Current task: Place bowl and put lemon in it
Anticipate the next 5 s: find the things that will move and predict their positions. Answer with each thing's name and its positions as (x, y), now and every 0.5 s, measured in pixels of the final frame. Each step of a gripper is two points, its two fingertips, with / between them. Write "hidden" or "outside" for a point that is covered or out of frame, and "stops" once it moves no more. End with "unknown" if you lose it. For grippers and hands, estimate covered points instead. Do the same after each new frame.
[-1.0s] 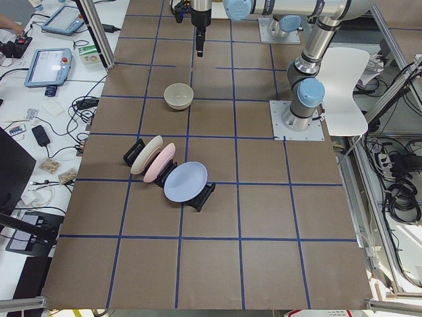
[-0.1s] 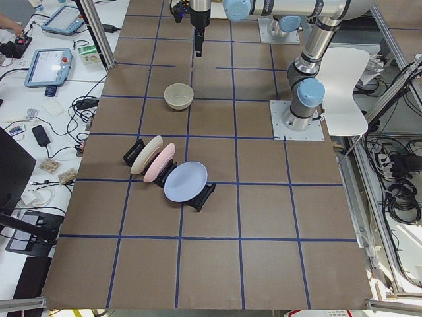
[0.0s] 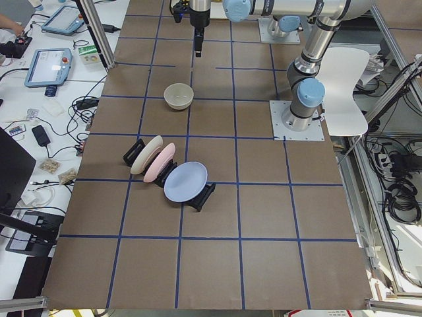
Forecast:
cream bowl: (179, 96) (179, 96) (179, 96) (179, 96) (178, 96) (177, 93) (175, 91) (176, 85) (182, 75) (187, 65) (191, 59)
left black gripper: (198, 57)/(198, 52) (194, 67)/(194, 62) (186, 84)/(186, 79) (179, 102)/(178, 96) (173, 115)/(171, 110) (172, 110)/(172, 105) (172, 104)/(172, 100) (174, 97)/(174, 93) (180, 86)/(180, 83) (185, 76)/(185, 72) (186, 69)/(186, 65)

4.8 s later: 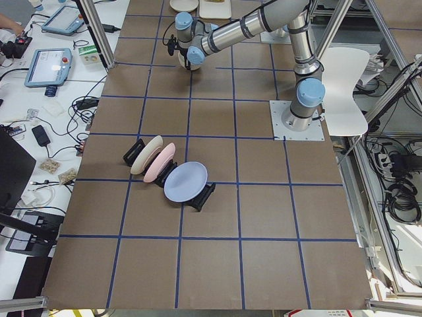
left black gripper: (188, 69)/(188, 66) (183, 68)/(183, 64) (179, 66)/(179, 61) (180, 62)/(180, 57) (186, 55)/(186, 50) (192, 49)/(192, 44) (193, 53)/(193, 48) (193, 56)/(193, 51) stops

